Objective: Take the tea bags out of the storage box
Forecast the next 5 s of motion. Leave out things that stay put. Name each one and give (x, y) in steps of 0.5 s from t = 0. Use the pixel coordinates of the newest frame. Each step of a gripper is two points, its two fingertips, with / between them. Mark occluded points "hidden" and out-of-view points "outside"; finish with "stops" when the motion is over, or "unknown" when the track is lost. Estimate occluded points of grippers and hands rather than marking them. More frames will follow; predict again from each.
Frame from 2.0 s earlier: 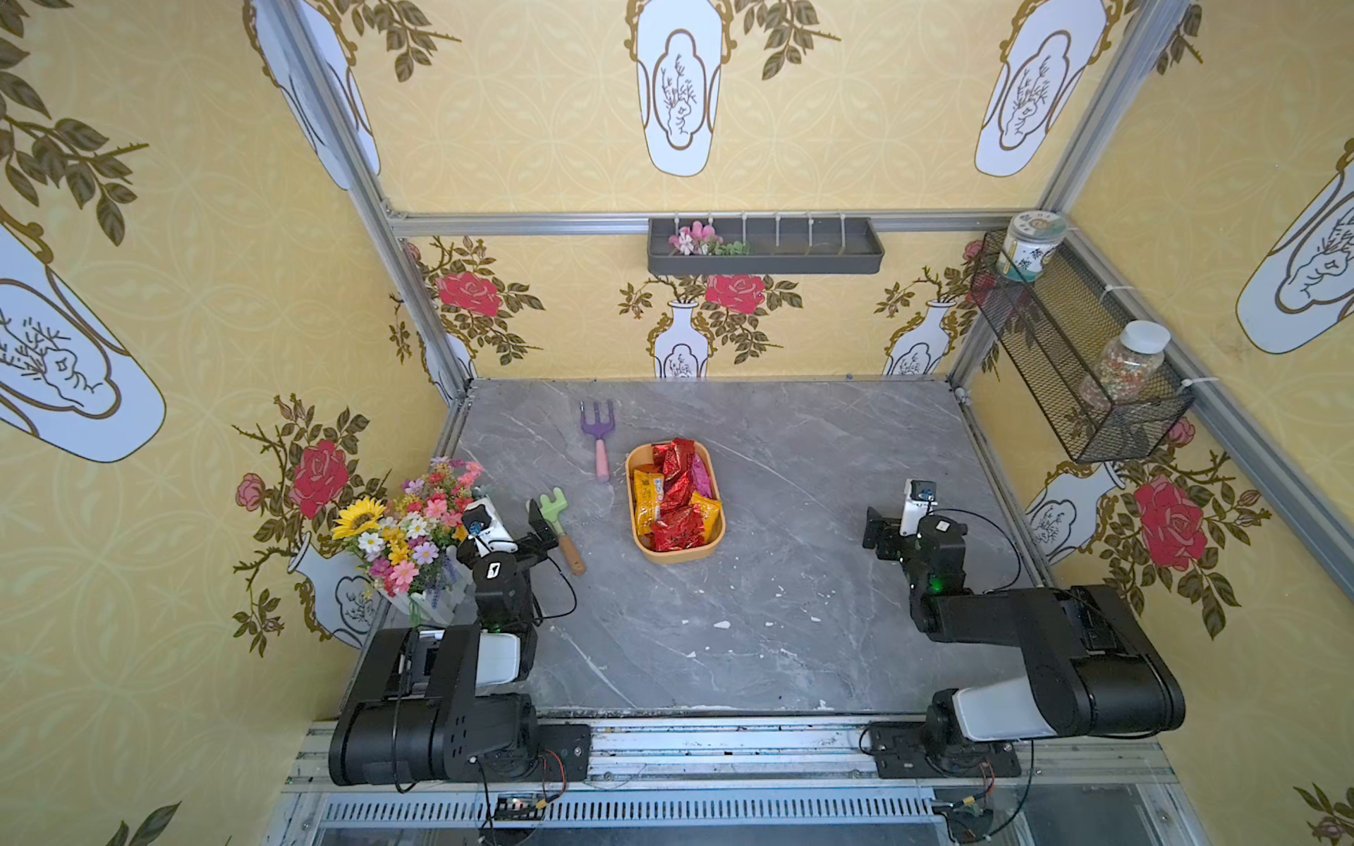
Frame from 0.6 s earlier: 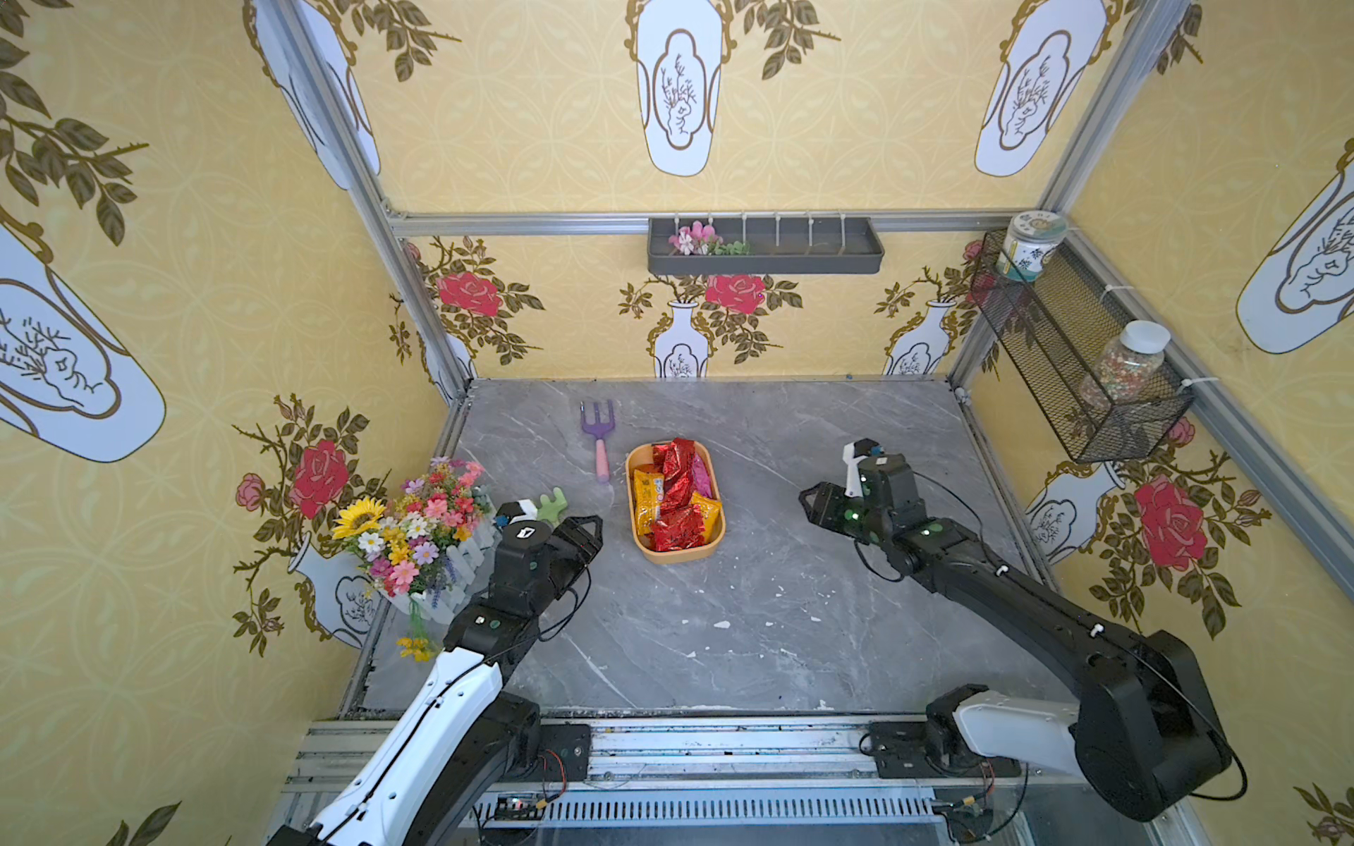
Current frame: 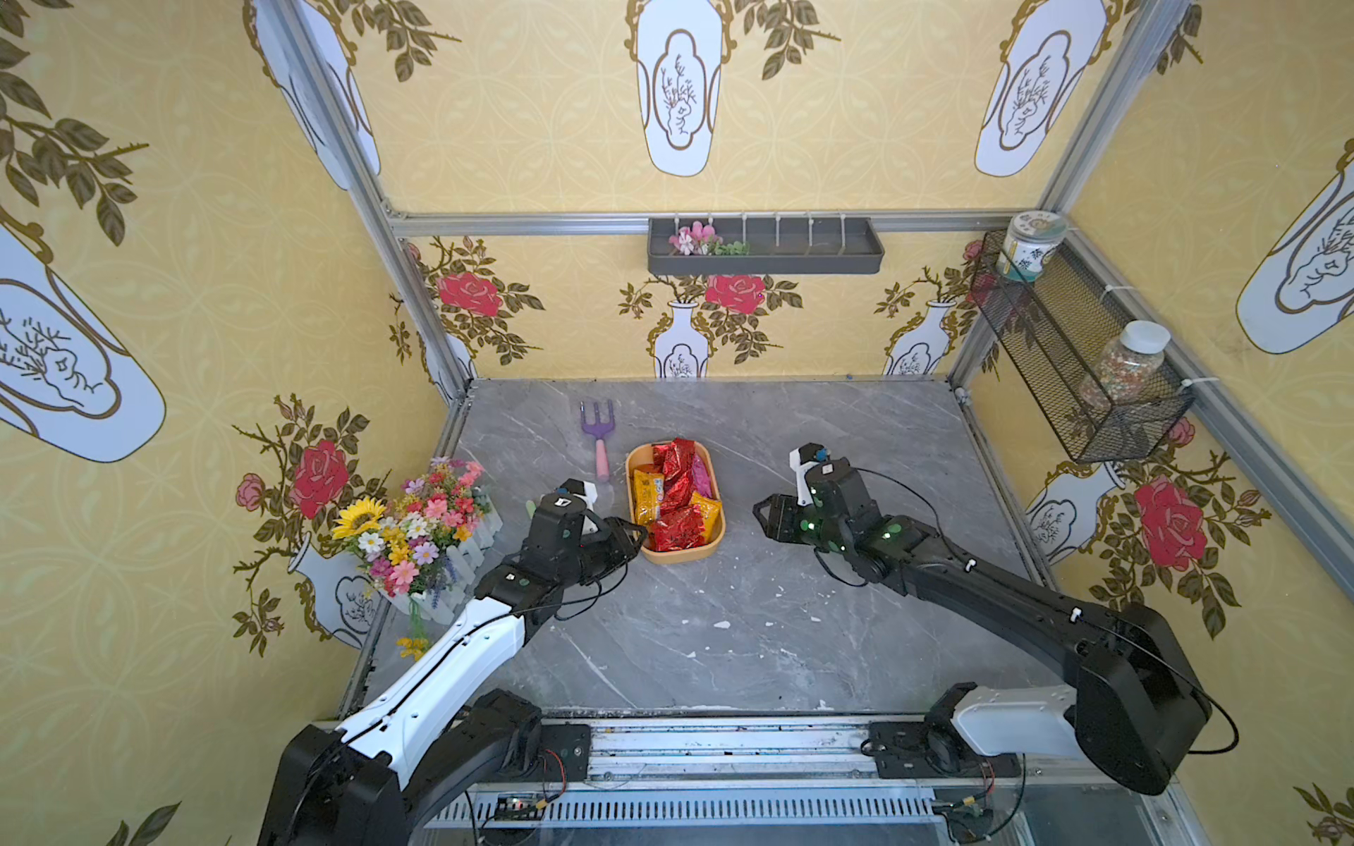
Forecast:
robot's left gripper: (634, 539)/(646, 531) (647, 542)/(658, 538) (650, 536)/(659, 533) (654, 535)/(660, 533) (648, 534)/(660, 531) (654, 531)/(665, 528) (664, 525)/(665, 524) (658, 517)/(666, 514) (642, 532)/(655, 528) (641, 535)/(655, 530) (630, 536)/(646, 529)
robot's right gripper: (754, 509)/(777, 512) (775, 523)/(799, 526) (780, 527)/(804, 530) (782, 528)/(806, 531) (782, 527)/(806, 531) (783, 527)/(807, 531) (787, 531)/(811, 535) (745, 524)/(757, 526) (705, 517)/(720, 520) (695, 516)/(723, 519) (687, 526)/(719, 543)

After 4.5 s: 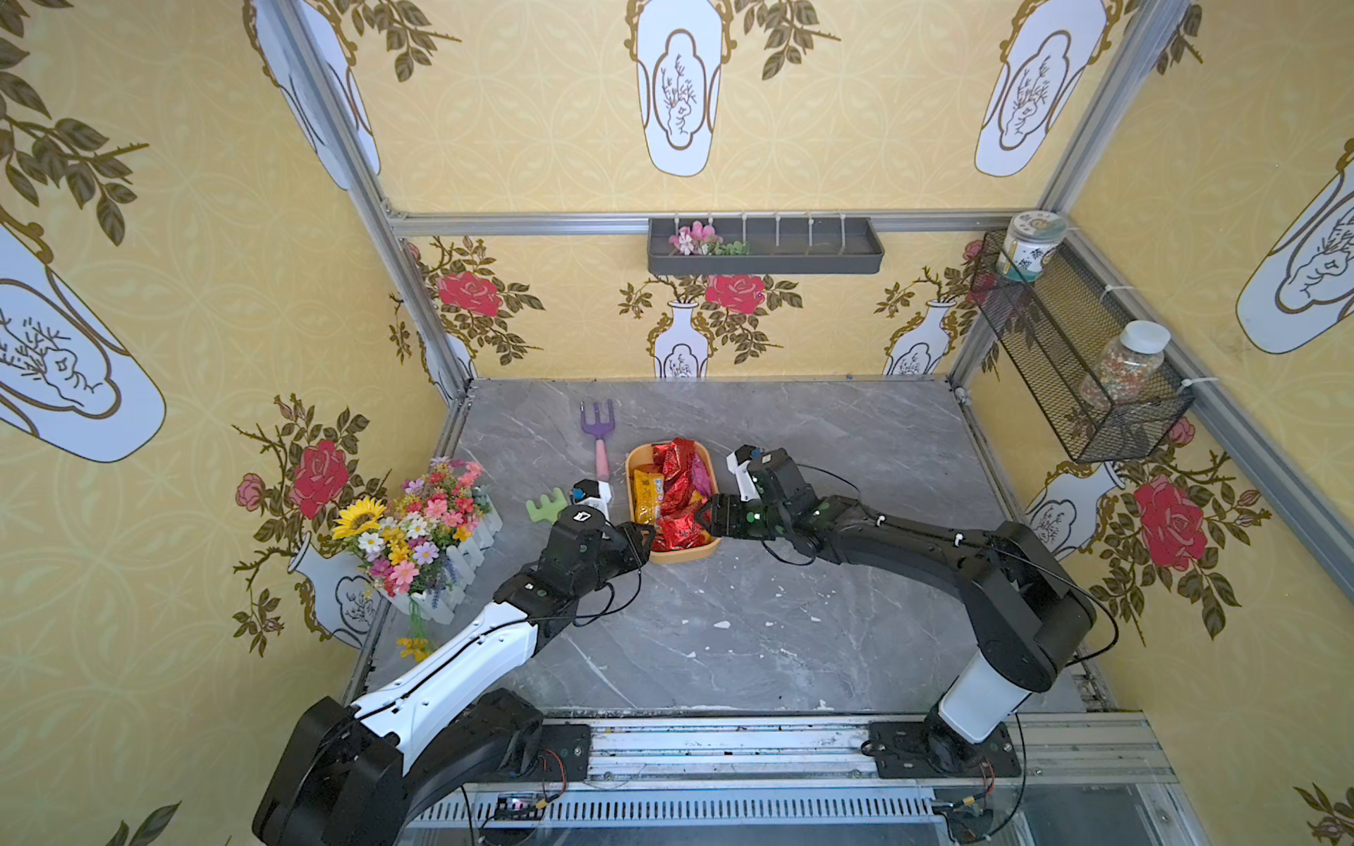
small red tea bag: (679, 527) (679, 527) (679, 527) (679, 527) (679, 527) (677, 527) (680, 525) (745, 502) (805, 502) (828, 521) (826, 518)
robot's left gripper: (641, 535)/(655, 530) (630, 536)/(646, 529) (623, 539)/(639, 531) (621, 543)/(638, 534) (618, 544)/(635, 535) (616, 546)/(634, 538) (615, 543)/(633, 535) (622, 529)/(640, 520) (641, 527)/(658, 517) stops
robot's right gripper: (695, 516)/(723, 519) (687, 526)/(719, 543) (690, 508)/(714, 536) (688, 506)/(707, 536) (683, 502)/(700, 531) (682, 504)/(695, 528) (682, 509)/(694, 528) (725, 482)/(735, 502) (847, 490)/(859, 512) (827, 506)/(841, 525) (826, 499)/(851, 526)

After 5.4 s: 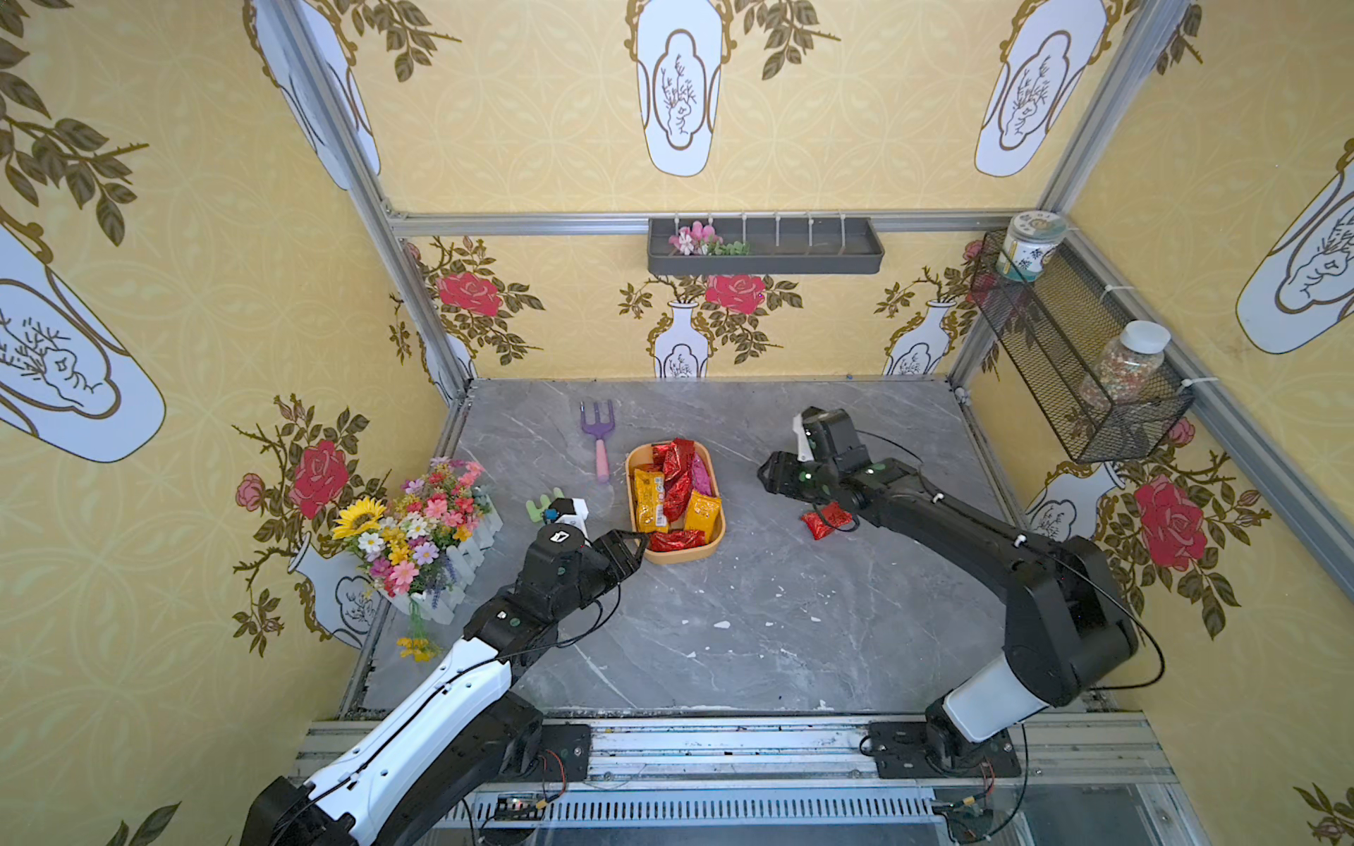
yellow tea bag: (702, 514) (702, 514) (697, 515) (695, 515) (711, 502) (765, 475) (796, 470) (793, 476) (795, 477) hidden hidden
robot's right gripper: (761, 472)/(788, 479) (707, 493)/(723, 491) (706, 501)/(720, 498) (707, 504)/(712, 502) (717, 489)/(719, 488) (805, 451)/(806, 451) (819, 459)/(820, 459) (820, 466)/(821, 467) (832, 468)/(850, 475) (751, 450)/(769, 451) (677, 473)/(702, 476)

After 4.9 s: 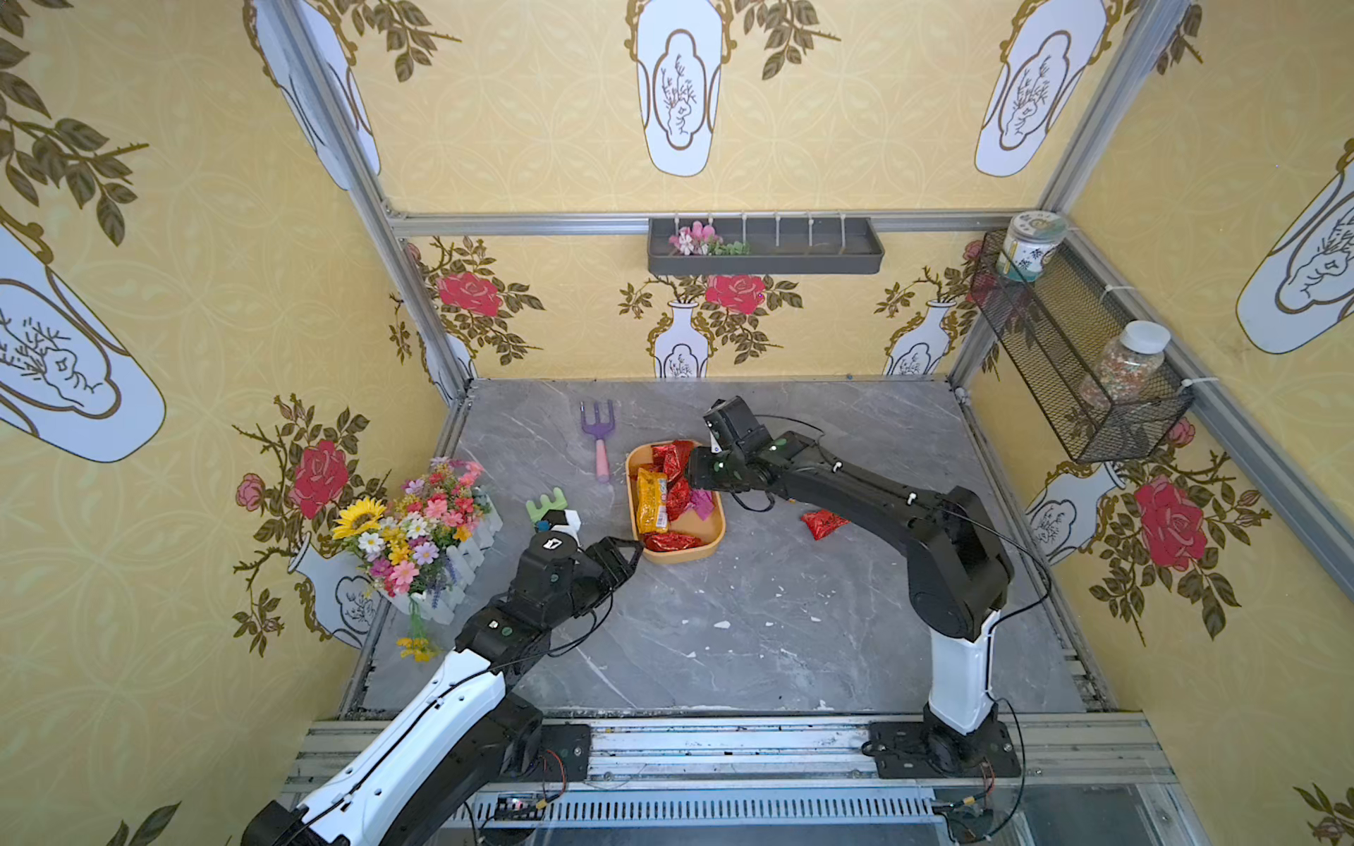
red tea bag: (677, 495) (677, 495) (682, 499) (694, 504) (708, 491) (752, 504) (814, 537) (850, 559) (850, 567) (855, 576) (857, 580)
robot's left gripper: (621, 564)/(641, 546) (616, 568)/(636, 549) (615, 570)/(635, 551) (617, 571)/(637, 552) (617, 567)/(636, 548) (625, 556)/(644, 537) (650, 545)/(668, 529) (652, 543)/(670, 527) (651, 546)/(670, 530) (645, 544)/(665, 527) (621, 560)/(638, 539)
robot's right gripper: (684, 472)/(708, 474) (672, 478)/(698, 483) (681, 487)/(702, 491) (693, 490)/(706, 493) (705, 475)/(715, 479) (756, 457)/(763, 462) (838, 507)/(845, 514) (855, 548)/(862, 556) (850, 549)/(867, 567) (885, 522)/(910, 541) (747, 497)/(779, 499)

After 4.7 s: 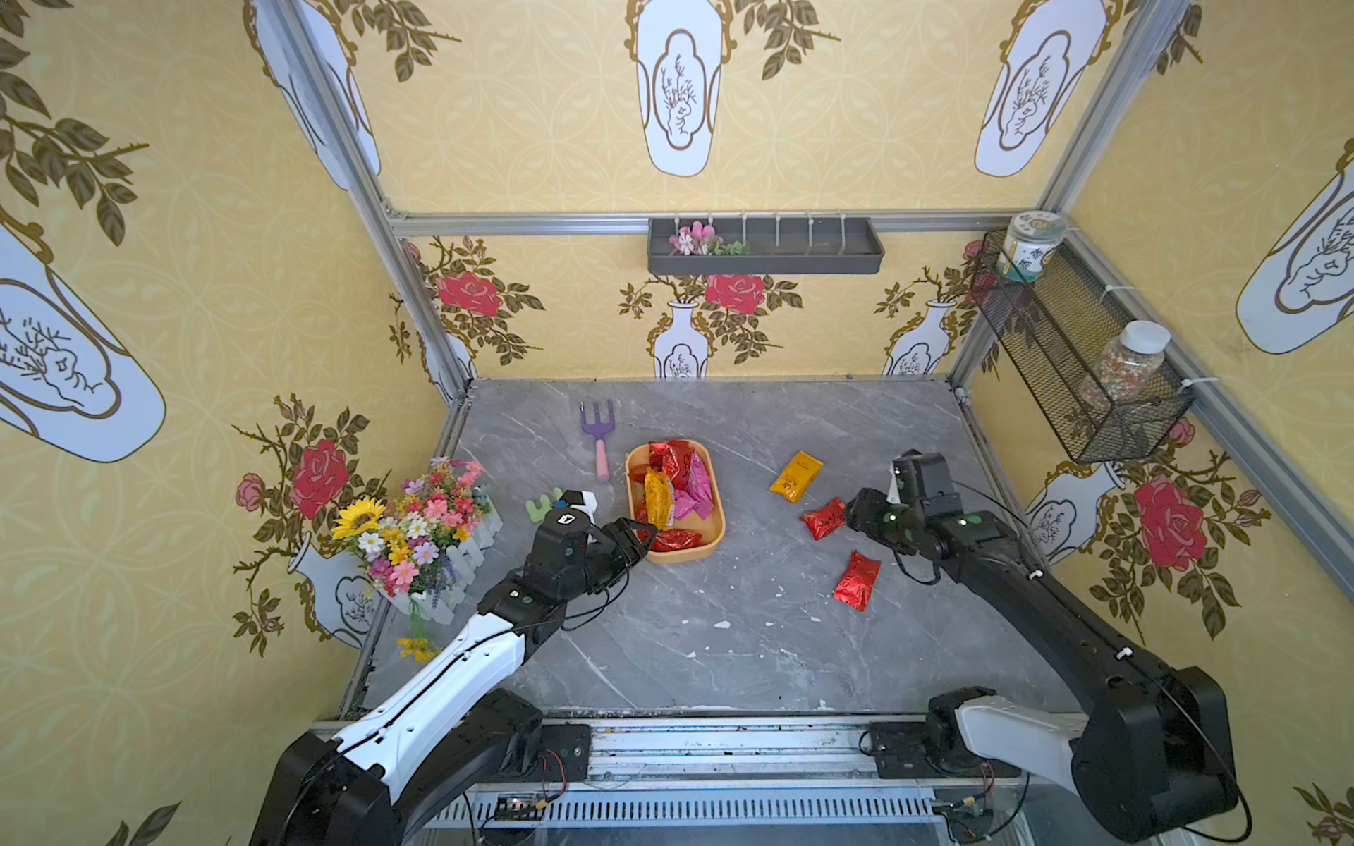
long yellow tea bag: (658, 499) (658, 499) (658, 500) (658, 501) (664, 497) (683, 486) (702, 475) (787, 462) (851, 468) (861, 480) (860, 486)
robot's left gripper: (636, 547)/(655, 529) (617, 568)/(634, 547) (614, 575)/(629, 553) (614, 576)/(628, 554) (615, 574)/(629, 552) (615, 575)/(630, 552) (619, 552)/(634, 531) (649, 539)/(667, 521) (649, 544)/(666, 526) stops
robot's right gripper: (845, 509)/(873, 523) (703, 497)/(735, 495) (648, 502)/(679, 498) (644, 507)/(672, 502) (645, 506)/(669, 503) (645, 505)/(665, 503) (670, 484)/(688, 485) (798, 456)/(817, 461) (845, 464)/(867, 466) (847, 481)/(871, 480) (843, 479)/(876, 477)

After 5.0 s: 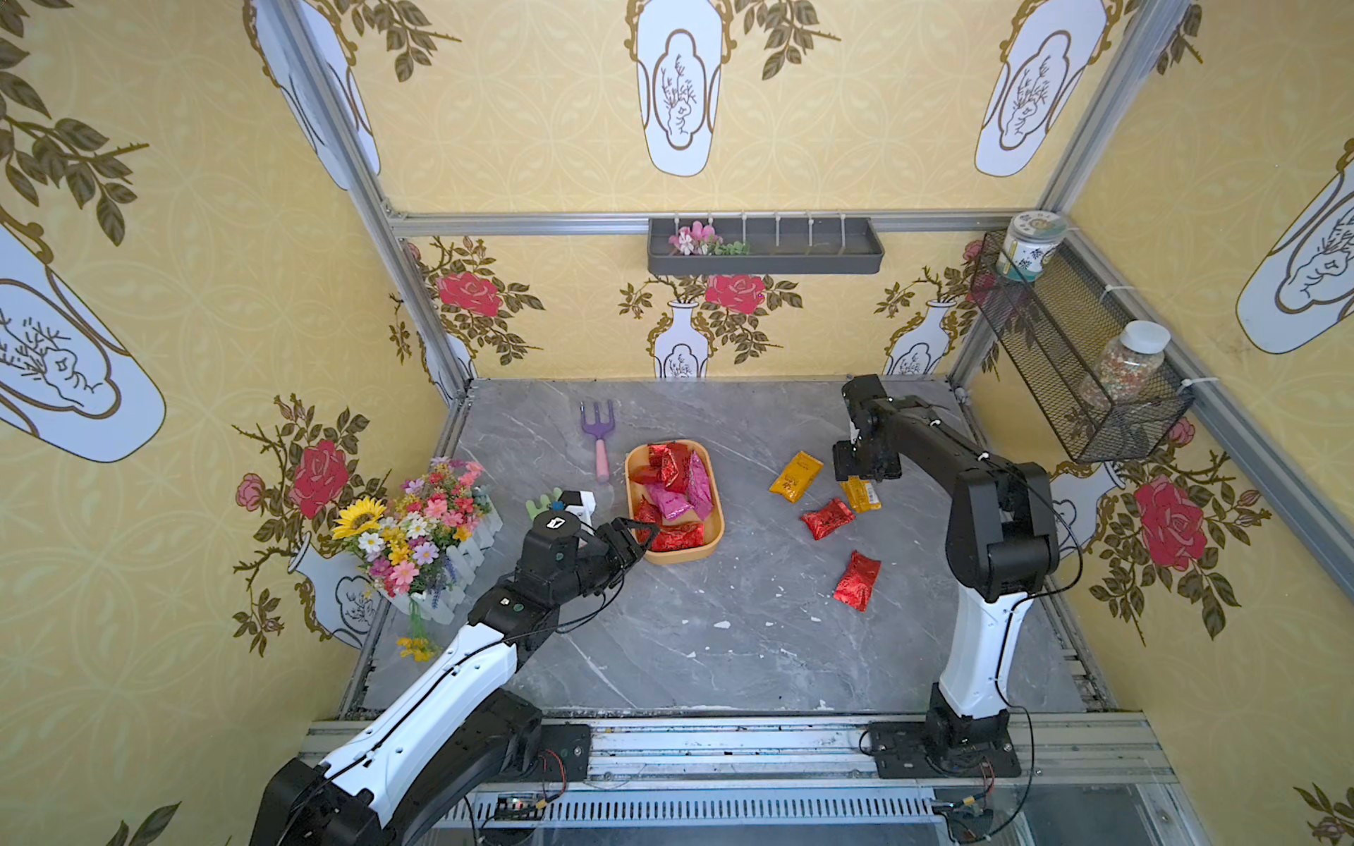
red tea bag: (675, 467) (675, 467) (675, 467) (675, 467) (675, 467) (673, 467) (671, 467) (671, 468) (678, 472) (725, 485) (769, 519)
robot's left gripper: (640, 547)/(657, 528) (626, 529)/(643, 508) (605, 506)/(616, 482) (609, 512)/(617, 489) (609, 517)/(617, 493) (610, 519)/(618, 496) (610, 521)/(617, 498) (609, 523)/(617, 500) (610, 524)/(618, 500) (645, 521)/(657, 499) (669, 518)/(681, 498)
robot's right gripper: (843, 476)/(877, 474) (779, 455)/(813, 449) (690, 466)/(721, 466) (662, 461)/(692, 462) (660, 457)/(690, 457) (660, 456)/(690, 455) (656, 460)/(684, 459) (654, 465)/(677, 465) (661, 460)/(682, 461) (712, 468)/(733, 470) (763, 522)/(785, 521)

